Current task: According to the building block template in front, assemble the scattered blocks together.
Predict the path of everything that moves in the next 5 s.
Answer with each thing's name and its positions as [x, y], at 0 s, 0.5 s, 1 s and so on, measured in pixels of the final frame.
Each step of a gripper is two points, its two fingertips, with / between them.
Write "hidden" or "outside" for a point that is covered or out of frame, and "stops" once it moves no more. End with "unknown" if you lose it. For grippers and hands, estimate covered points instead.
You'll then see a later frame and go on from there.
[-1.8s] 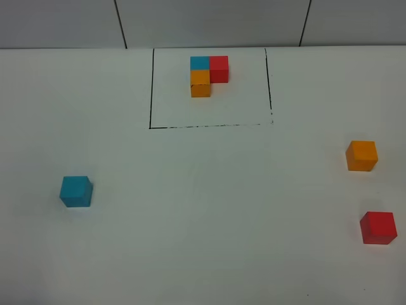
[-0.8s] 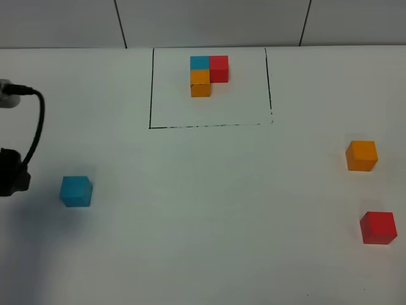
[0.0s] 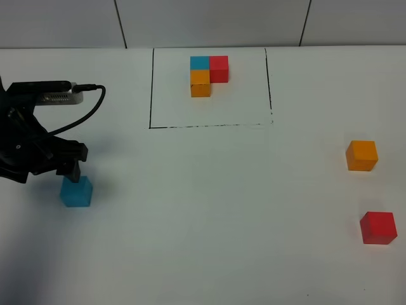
blue cube: [77, 191] [77, 191] [77, 191] [77, 191] [77, 191] [76, 187] [102, 123] [124, 118] [164, 125] [203, 130] [214, 137]
left gripper: [22, 182]/[75, 182] [26, 190]/[78, 189] [36, 192]/[87, 190] [44, 193]/[94, 192] [51, 195]/[93, 194] [57, 189]/[88, 188] [83, 125]/[114, 124] [107, 115]/[135, 120] [154, 121]/[177, 134] [199, 126]/[210, 144] [212, 131]/[212, 151]

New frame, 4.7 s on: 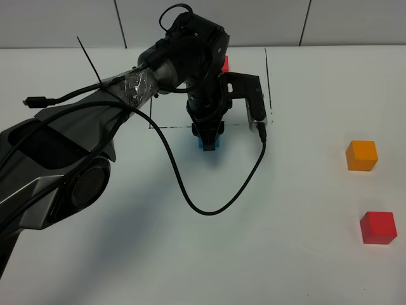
blue cube: [209, 134] [218, 140] stops
left gripper: [207, 129]/[209, 149] [216, 132]/[214, 153] [217, 132]/[214, 153] [218, 129]/[217, 156] [161, 97]/[172, 118] [102, 64]/[124, 79] [16, 92]/[47, 105] outside outside outside outside

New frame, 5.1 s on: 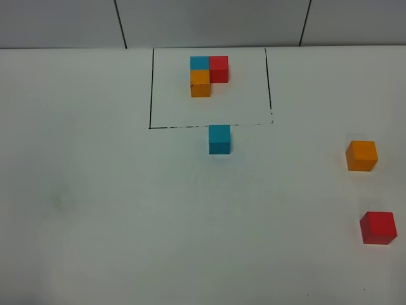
right gripper: outside outside outside outside outside outside [390, 225]/[405, 228] [363, 186]/[401, 187] [341, 170]/[395, 171] [341, 166]/[386, 167] [347, 169]/[373, 170]

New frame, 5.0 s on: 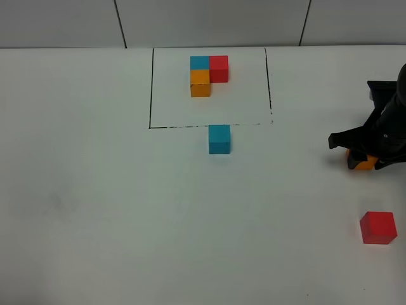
orange cube: [362, 156] [310, 161] [259, 166] [219, 171] [222, 172] [222, 170] [222, 168] [222, 166] stops
right gripper: [351, 168]/[377, 169] [298, 174]/[326, 175] [246, 180]/[274, 181] [205, 185]/[233, 186] [209, 187]/[235, 185] [209, 184]/[235, 183] [209, 182]/[235, 180] [209, 180]/[235, 178] stops

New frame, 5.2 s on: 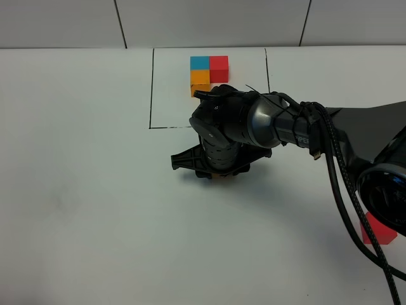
right gripper: [210, 178]/[235, 175] [209, 177]/[235, 174] [209, 176]/[234, 174] [208, 176]/[234, 174] [202, 173]/[233, 172] [183, 164]/[249, 164] [267, 180]/[338, 179] [339, 212]/[401, 214] [356, 225]/[405, 226] [357, 227]/[405, 227] [351, 232]/[405, 232]

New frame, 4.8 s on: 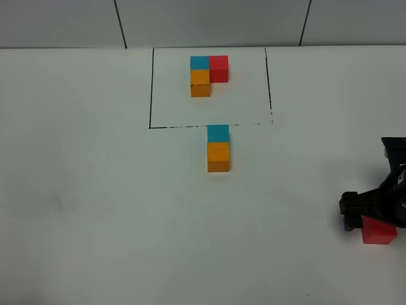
red cube: [379, 227] [379, 227] [379, 227] [369, 217] [335, 178] [302, 139] [261, 130] [252, 139] [250, 139] [245, 138] [241, 138]
right gripper: [352, 230]/[405, 230] [350, 236]/[405, 236] [351, 240]/[403, 242] [346, 233]/[389, 231] [326, 198]/[350, 182] [306, 163]/[310, 133] [271, 152]/[269, 123] [263, 160]/[259, 131] [261, 160]/[256, 131] [255, 160]/[252, 131] [252, 161]/[248, 132]

